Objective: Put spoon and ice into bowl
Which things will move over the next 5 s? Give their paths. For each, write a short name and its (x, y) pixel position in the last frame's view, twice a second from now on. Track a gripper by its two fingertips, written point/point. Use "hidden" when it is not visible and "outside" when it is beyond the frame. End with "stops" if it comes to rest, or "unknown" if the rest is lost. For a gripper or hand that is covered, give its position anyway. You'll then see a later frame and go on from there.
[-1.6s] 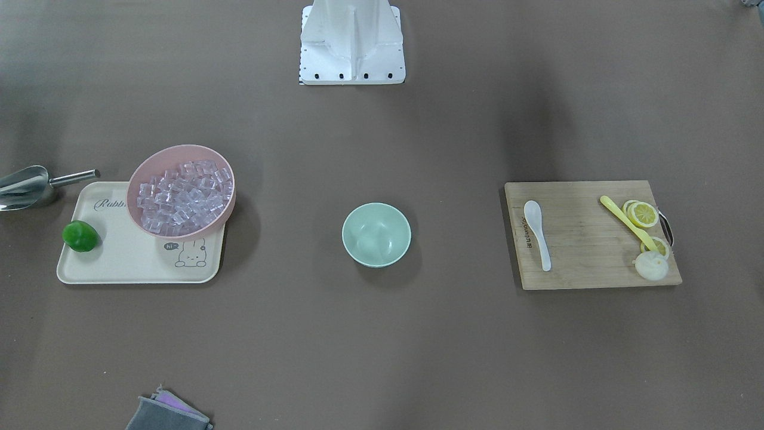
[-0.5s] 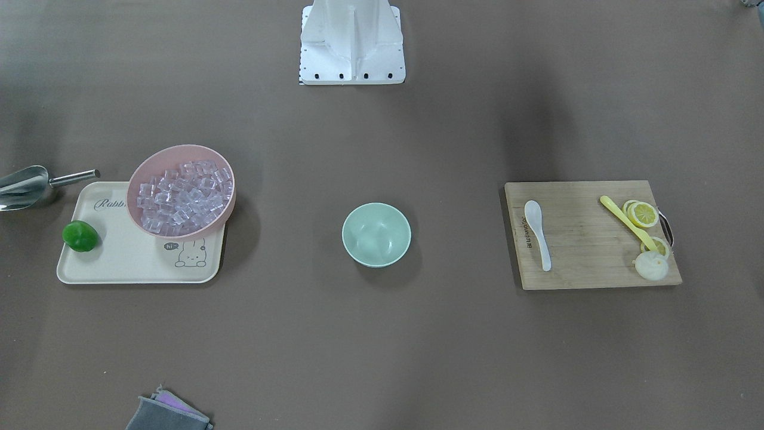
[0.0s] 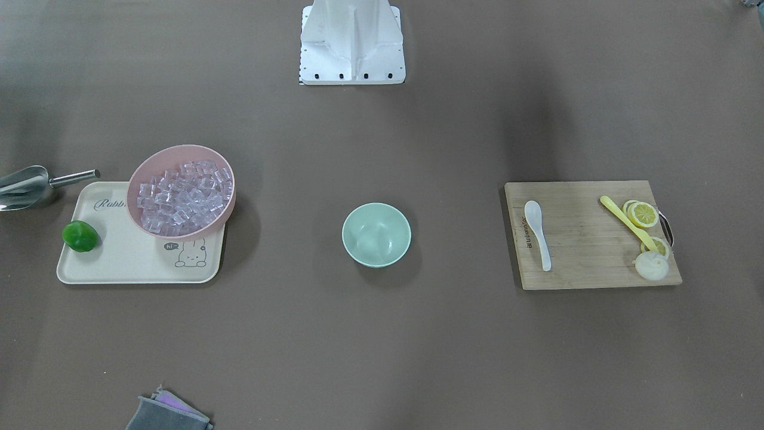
robot's left gripper: outside outside outside outside outside (729, 235)/(678, 233) (644, 250)/(599, 250) (584, 258)/(542, 260) (567, 254)/(529, 254) (557, 254)/(535, 254) (552, 252)/(541, 252)
robot's right gripper: outside outside outside outside outside outside (41, 199)/outside (86, 211)/(31, 224) (106, 212)/(52, 225) stops

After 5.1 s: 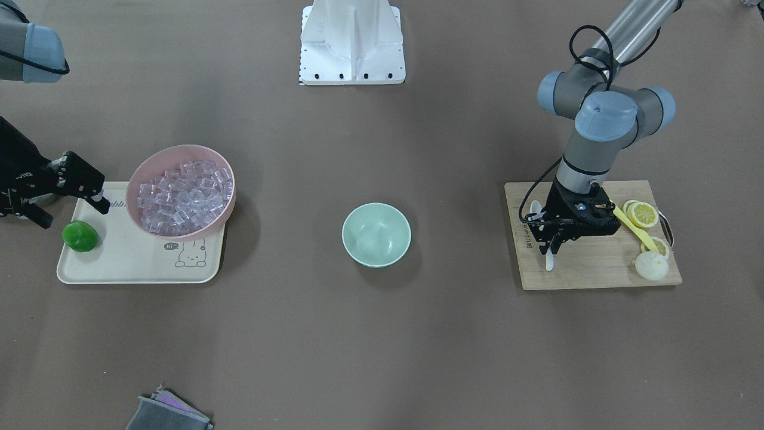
white spoon: (541, 233) (534, 228) (528, 222) (521, 219) (515, 220) (511, 221) stops
robot's left gripper: (550, 252)/(542, 252) (542, 245)/(539, 245) (536, 240)/(532, 240) (524, 243)/(520, 243) stops
robot's right gripper: (108, 212)/(55, 225) (111, 214)/(57, 227) (140, 215)/(86, 229) (178, 203)/(127, 218) (196, 184)/(150, 207) (222, 178)/(184, 202) (223, 184)/(190, 205) (223, 189)/(197, 205) (224, 195)/(203, 208) stops

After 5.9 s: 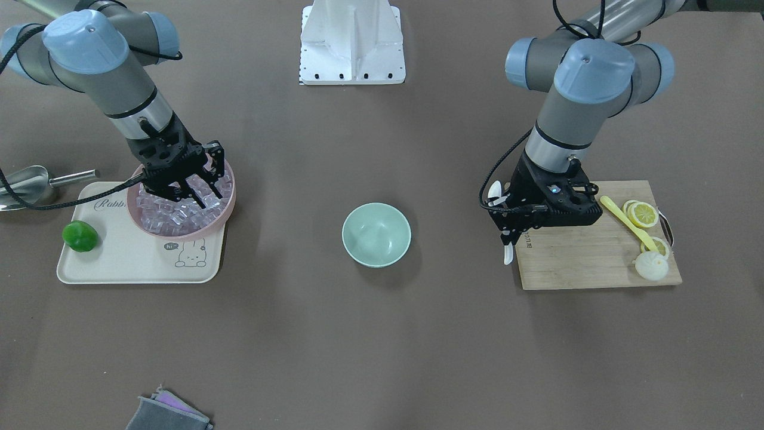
white spoon: (500, 220) (464, 228) (429, 236) (399, 242) (387, 245) (376, 247) stops
clear ice cube: (211, 201) (219, 201) (227, 202) (241, 203) (273, 205) (305, 208) (331, 213) (352, 219) (373, 226) (383, 229) (383, 229)
robot's left gripper: (510, 243)/(506, 243) (455, 250)/(452, 250) (417, 262)/(413, 263) (395, 261)/(392, 261) (400, 252)/(370, 252) (479, 262)/(431, 260) (621, 276)/(567, 266) (692, 272)/(635, 260) (695, 275)/(638, 264) (699, 267)/(642, 255) (745, 261)/(686, 255)
robot's right gripper: (221, 201)/(207, 208) (230, 200)/(215, 208) (240, 201)/(225, 208) (250, 201)/(235, 208) (262, 197)/(246, 204) (304, 203)/(288, 209) (354, 215)/(339, 220) (379, 216)/(365, 221) (394, 207)/(359, 219) (324, 173)/(273, 188) (124, 157)/(60, 169)

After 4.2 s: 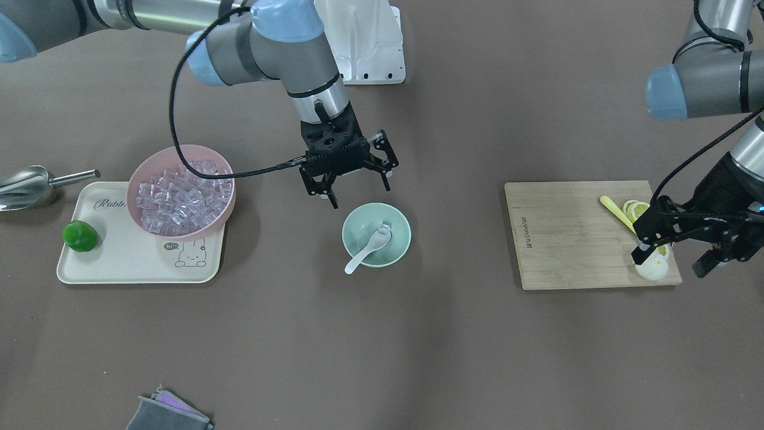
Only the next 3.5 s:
robot's left gripper: (694, 273)/(637, 261) (713, 265)/(656, 256) outside/(736, 241) outside outside outside stops
robot's right gripper: (385, 194)/(339, 210) (230, 159)/(172, 171) (24, 153)/outside outside outside outside outside outside

